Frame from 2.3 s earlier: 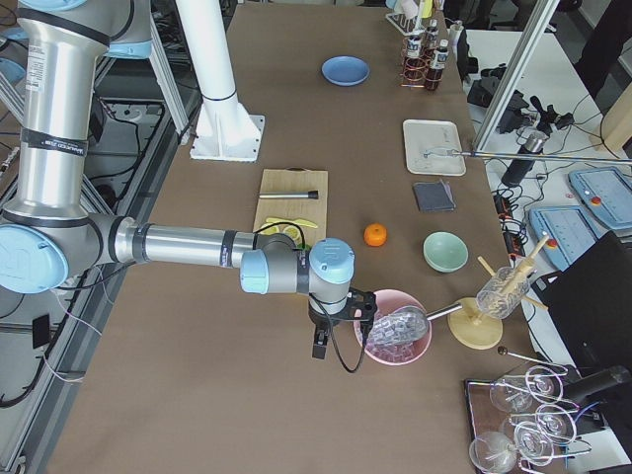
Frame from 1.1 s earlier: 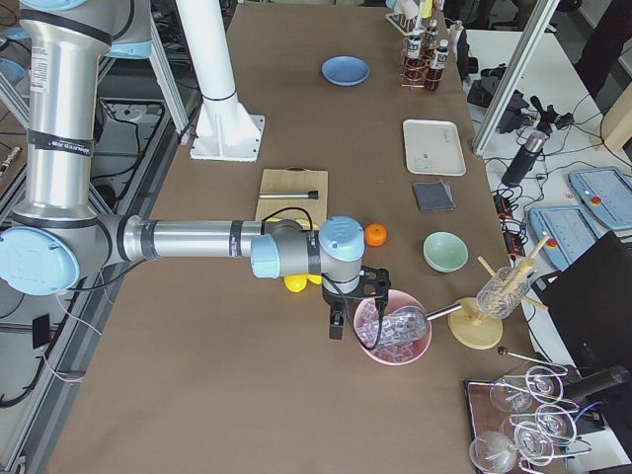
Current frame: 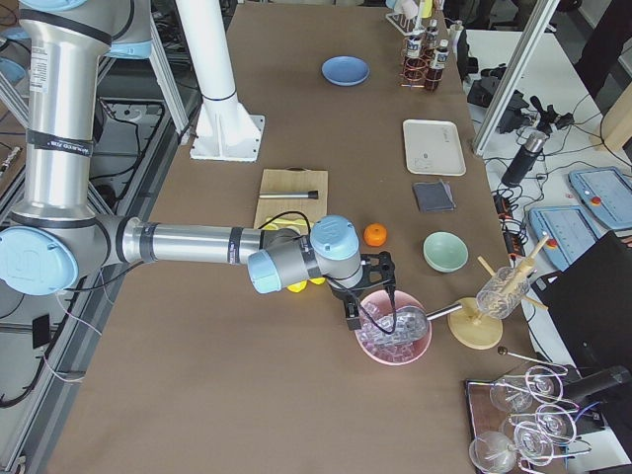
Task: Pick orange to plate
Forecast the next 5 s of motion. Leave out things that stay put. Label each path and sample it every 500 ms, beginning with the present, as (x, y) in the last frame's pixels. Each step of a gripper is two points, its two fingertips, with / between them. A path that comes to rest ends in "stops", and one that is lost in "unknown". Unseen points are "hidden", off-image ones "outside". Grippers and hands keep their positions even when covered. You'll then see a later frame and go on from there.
blue plate: (346, 71) (346, 71) (346, 71) (347, 72) (351, 74) (358, 76) (368, 98) (359, 124) (353, 135) (351, 138) (351, 140)
robot's left gripper: outside (357, 7)/(353, 13) (351, 38)/(349, 42) (348, 60)/(346, 64) (347, 66)/(346, 67) (358, 67)/(358, 67) (365, 91)/(365, 91) (356, 117)/(357, 117) (352, 122)/(352, 122) (351, 119)/(351, 120) (363, 77)/(364, 80)
robot's right gripper: (352, 289)/(357, 322) (358, 267)/(361, 299) (356, 240)/(357, 269) (356, 235)/(356, 263) (357, 233)/(358, 261) (357, 233)/(358, 261) (357, 234)/(357, 262) (356, 234)/(356, 262) (356, 234)/(356, 263) (356, 234)/(356, 262) (372, 225)/(373, 251)

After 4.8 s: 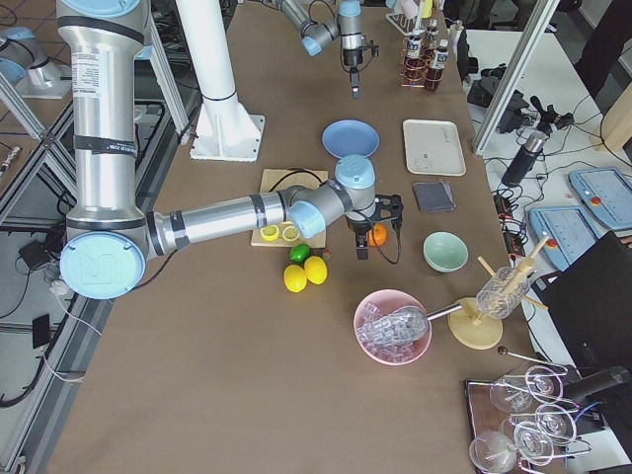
orange fruit: (375, 235) (375, 235) (375, 235) (375, 235) (375, 224) (374, 206) (373, 188) (363, 164) (351, 139) stops
robot's left gripper: (356, 97)/(356, 100) (375, 40)/(376, 44) (379, 5)/(378, 10) (379, 2)/(378, 7) (379, 1)/(378, 6) (378, 1)/(377, 6) (376, 0)/(376, 5) (375, 0)/(375, 5) (374, 0)/(373, 5) (372, 0)/(372, 5) (359, 1)/(359, 7)
robot's right gripper: (364, 229)/(364, 256) (384, 214)/(384, 238) (384, 203)/(383, 225) (383, 214)/(383, 235) (378, 223)/(378, 244) (375, 223)/(375, 243) (374, 191)/(372, 206) (364, 144)/(360, 156) (352, 136)/(347, 147) (349, 130)/(344, 143) (360, 124)/(355, 139)

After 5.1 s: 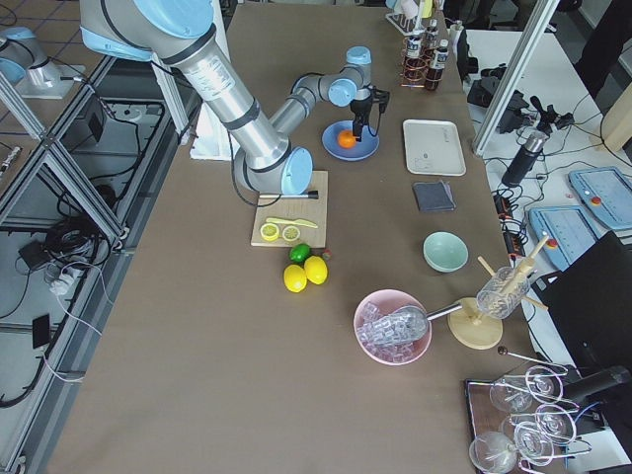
robot's left gripper: (357, 0)/(357, 6) outside/(345, 0) outside stops
robot's right gripper: (364, 126)/(358, 141) (377, 148)/(375, 166) (386, 208)/(392, 230) (360, 289)/(367, 320) (331, 335)/(331, 371) (333, 326)/(331, 364) (335, 320)/(332, 357) (334, 319)/(331, 356) (334, 315)/(332, 351) (336, 311)/(335, 347) (336, 308)/(335, 344)

